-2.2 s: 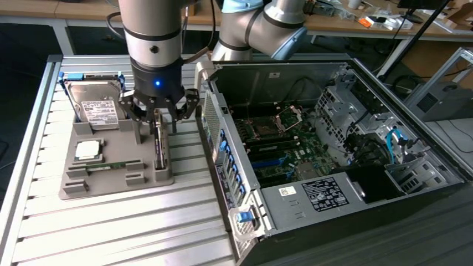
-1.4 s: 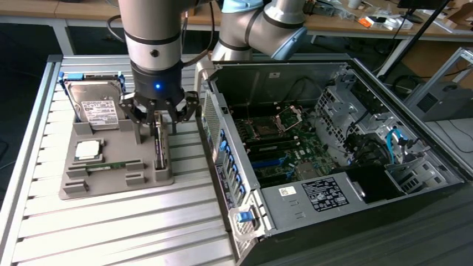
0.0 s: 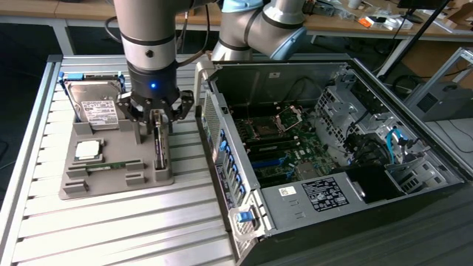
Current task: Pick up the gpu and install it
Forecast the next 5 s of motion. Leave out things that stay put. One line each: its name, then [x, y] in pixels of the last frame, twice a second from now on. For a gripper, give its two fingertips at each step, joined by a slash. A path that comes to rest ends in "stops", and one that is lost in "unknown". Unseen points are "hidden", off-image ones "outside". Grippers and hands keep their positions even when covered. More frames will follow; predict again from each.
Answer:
black two-finger gripper: [149, 134]/[171, 133] [148, 135]/[169, 134] [148, 136]/[169, 135] [148, 137]/[169, 137] [148, 138]/[169, 137] [151, 139]/[166, 138] [153, 139]/[164, 138] stops

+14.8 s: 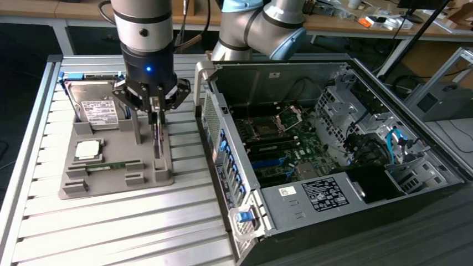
graphics card: [157, 127] [157, 126] [157, 125] [157, 124] [157, 122] [157, 121] [157, 120] [157, 118] stops
black two-finger gripper: [152, 124]/[163, 123] [152, 123]/[163, 122] [152, 122]/[163, 121] [151, 121]/[163, 120] [151, 119]/[162, 119] [151, 118]/[162, 117] [151, 117]/[162, 116] [151, 115]/[162, 115] stops

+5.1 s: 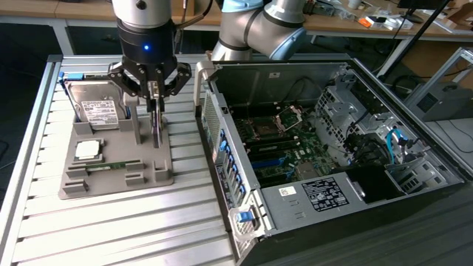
graphics card: [157, 115] [157, 113] [157, 112] [157, 112] [156, 111] [156, 109] [156, 108] stops

